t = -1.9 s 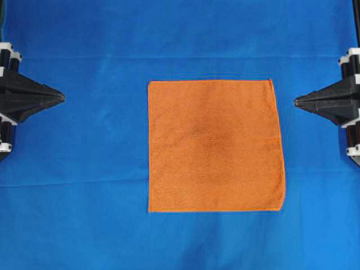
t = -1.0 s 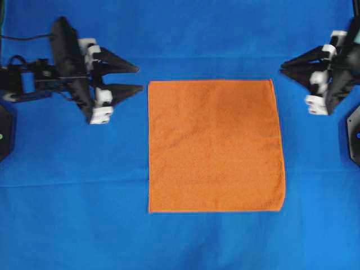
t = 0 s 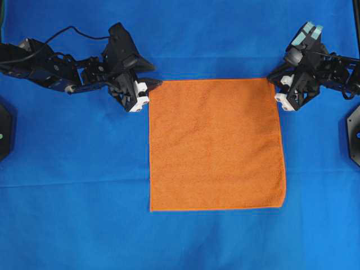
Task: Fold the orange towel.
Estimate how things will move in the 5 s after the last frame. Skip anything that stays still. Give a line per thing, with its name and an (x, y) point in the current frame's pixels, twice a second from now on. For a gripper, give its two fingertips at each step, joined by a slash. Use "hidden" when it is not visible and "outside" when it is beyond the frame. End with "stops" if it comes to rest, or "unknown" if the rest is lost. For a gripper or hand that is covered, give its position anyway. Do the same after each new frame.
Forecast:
orange towel: (216, 145) (216, 143) (217, 143) (217, 154) (217, 167) (217, 175) stops
robot's left gripper: (156, 71)/(162, 85) (159, 81)/(160, 83) (160, 74)/(160, 76) (161, 106)/(161, 108) (157, 172)/(156, 174) (155, 198)/(154, 201) (155, 197)/(154, 202) (161, 182)/(154, 212) (161, 135)/(160, 163) (160, 134)/(160, 160) (160, 141)/(161, 153)
robot's right gripper: (266, 83)/(276, 69) (268, 81)/(273, 73) (275, 74)/(280, 66) (273, 104)/(276, 96) (282, 163)/(283, 154) (287, 196)/(287, 186) (283, 201)/(283, 191) (287, 209)/(287, 178) (280, 147)/(289, 119) (273, 150)/(282, 123) (274, 148)/(279, 132)

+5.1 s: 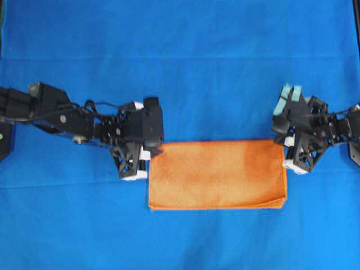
orange towel: (217, 175) (217, 173) (217, 159) (225, 144) (232, 120) (222, 111) (246, 112) (249, 117) (231, 122) (219, 125) (214, 126)
robot's left gripper: (160, 146)/(160, 154) (158, 151)/(159, 154) (152, 146)/(152, 150) (155, 143)/(155, 146) (192, 169)/(191, 173) (222, 176)/(221, 180) (253, 182)/(251, 186) (259, 184)/(258, 188) (206, 180)/(206, 183) (205, 176)/(203, 194) (202, 168)/(197, 203)
robot's right gripper: (275, 147)/(278, 137) (274, 147)/(276, 137) (286, 130)/(289, 119) (287, 120)/(291, 109) (268, 60)/(273, 49) (221, 33)/(227, 22) (240, 32)/(245, 21) (239, 44)/(244, 34) (200, 50)/(204, 41) (196, 56)/(200, 44) (190, 69)/(199, 37)

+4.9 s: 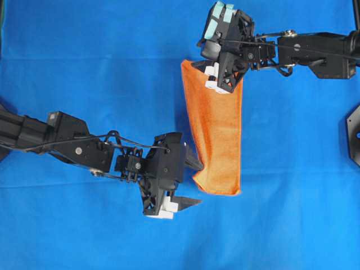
orange towel: (216, 125) (208, 130) (208, 130) (208, 130) (208, 130) (208, 130) (209, 130) (209, 126) (210, 121) (211, 115) (211, 119)
robot's left gripper: (204, 169)/(199, 204) (167, 168)/(160, 205) (128, 122)/(121, 162) (92, 100)/(88, 138) (108, 93)/(106, 132) (161, 57)/(169, 89) (174, 52)/(184, 79) (183, 62)/(186, 70) (185, 67)/(186, 70) (188, 52)/(188, 55) (187, 64)/(187, 68)
robot's right gripper: (190, 69)/(199, 37) (204, 77)/(212, 43) (252, 118)/(256, 82) (279, 129)/(280, 93) (272, 110)/(278, 75) (248, 76)/(261, 49) (235, 79)/(248, 55) (236, 73)/(241, 62) (236, 75)/(240, 67) (242, 59)/(248, 51) (241, 69)/(246, 60)

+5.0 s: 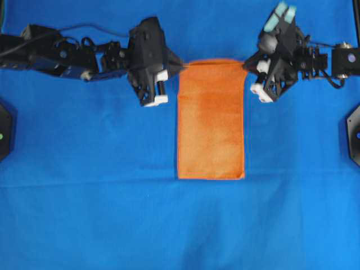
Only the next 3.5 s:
orange towel: (211, 119) (211, 139) (211, 146) stops
robot's left gripper: (187, 65)/(187, 68) (180, 128)/(180, 131) (182, 156)/(181, 159) (182, 159)/(178, 178) (179, 147)/(174, 174) (140, 123)/(135, 154) (76, 100)/(71, 132) (54, 94)/(52, 125)
robot's right gripper: (242, 70)/(247, 61) (245, 122)/(249, 111) (246, 156)/(249, 145) (241, 173)/(246, 152) (238, 176)/(244, 144) (265, 147)/(269, 109) (308, 117)/(313, 79) (310, 114)/(317, 79)

